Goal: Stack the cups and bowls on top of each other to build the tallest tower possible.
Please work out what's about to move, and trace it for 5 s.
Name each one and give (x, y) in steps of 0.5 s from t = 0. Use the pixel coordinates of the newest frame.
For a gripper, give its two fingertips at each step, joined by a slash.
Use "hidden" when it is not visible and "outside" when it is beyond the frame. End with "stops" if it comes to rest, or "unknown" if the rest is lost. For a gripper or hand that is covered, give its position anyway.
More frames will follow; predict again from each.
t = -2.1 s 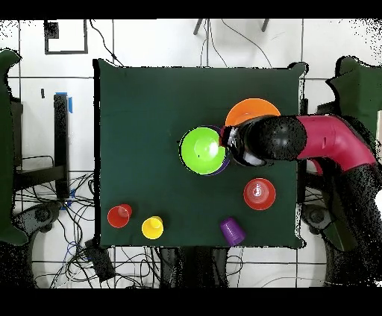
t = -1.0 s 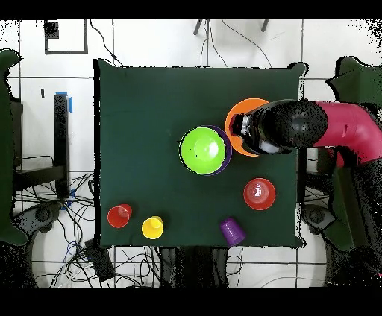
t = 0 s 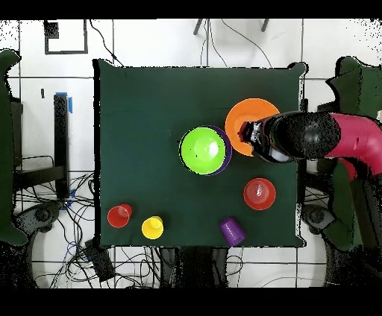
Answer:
gripper: (247, 132)/(259, 136) (251, 135)/(263, 138) (242, 138)/(254, 140) (240, 143)/(252, 146) (243, 146)/(254, 148) (243, 149)/(254, 151) (239, 152)/(250, 154) (239, 159)/(250, 161) (240, 163)/(251, 165) (240, 165)/(251, 167) (243, 171)/(254, 173)

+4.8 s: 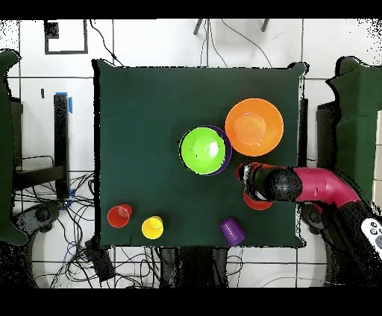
small red bowl: (260, 194) (260, 194) (260, 194) (260, 194) (260, 194) (259, 197) (260, 200) (261, 202) (266, 202) (268, 202) (269, 201)
gripper: (242, 169)/(253, 171) (246, 175)/(257, 177) (243, 183)/(253, 186) (239, 190)/(249, 192) (240, 193)/(250, 195) (242, 201)/(252, 203) (243, 205)/(253, 207) (242, 204)/(252, 206) (244, 204)/(252, 206) (251, 199)/(253, 199) (252, 198)/(253, 198)

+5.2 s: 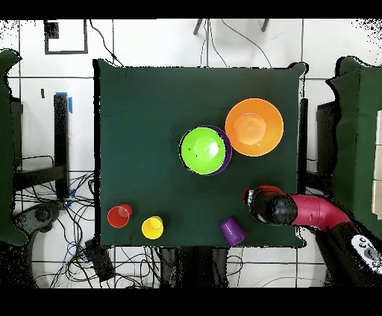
small red bowl: (269, 201) (264, 188) (258, 183) (251, 180) (246, 177) (238, 173) (226, 171) (215, 170) (205, 171) (200, 171) (199, 165)
gripper: (252, 194)/(252, 194) (248, 180)/(248, 180) (243, 175)/(243, 175) (236, 173)/(236, 173) (231, 168)/(231, 168) (222, 165)/(222, 165) (208, 164)/(208, 164) (197, 164)/(197, 164) (188, 167)/(188, 167) (183, 168)/(183, 168) (185, 160)/(185, 160)

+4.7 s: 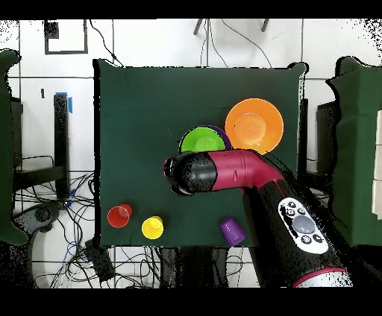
small red bowl: (199, 170) (198, 161) (196, 155) (193, 155) (195, 157) (198, 157) (197, 158) (198, 158) (198, 155) stops
gripper: (183, 166)/(183, 166) (185, 154)/(185, 154) (180, 147)/(180, 147) (176, 150)/(176, 150) (181, 152)/(181, 152) (184, 153)/(184, 153) (185, 152)/(185, 152) (187, 153)/(187, 153) (186, 153)/(188, 153) (181, 154)/(193, 155) (179, 156)/(191, 158)

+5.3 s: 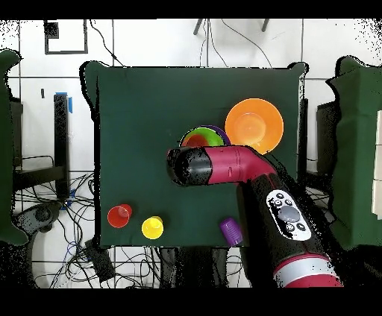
gripper: (180, 155)/(192, 157) (182, 155)/(194, 157) (183, 156)/(195, 158) (183, 158)/(195, 160) (184, 157)/(195, 159) (185, 156)/(196, 158) (191, 154)/(203, 157) (194, 152)/(206, 155) (193, 153)/(205, 156) (191, 155)/(203, 158) (189, 155)/(201, 158)

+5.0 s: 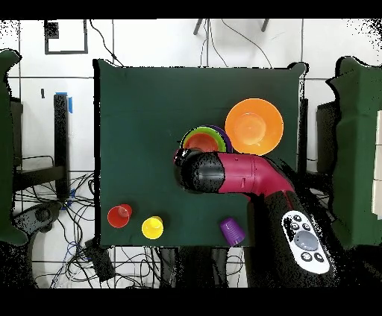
gripper: (189, 155)/(201, 158) (189, 155)/(201, 158) (189, 155)/(202, 158) (189, 155)/(202, 158) (190, 154)/(203, 157) (200, 159)/(213, 162) (211, 146)/(224, 150) (212, 130)/(224, 135) (210, 126)/(223, 131) (213, 123)/(225, 128) (222, 110)/(234, 115)

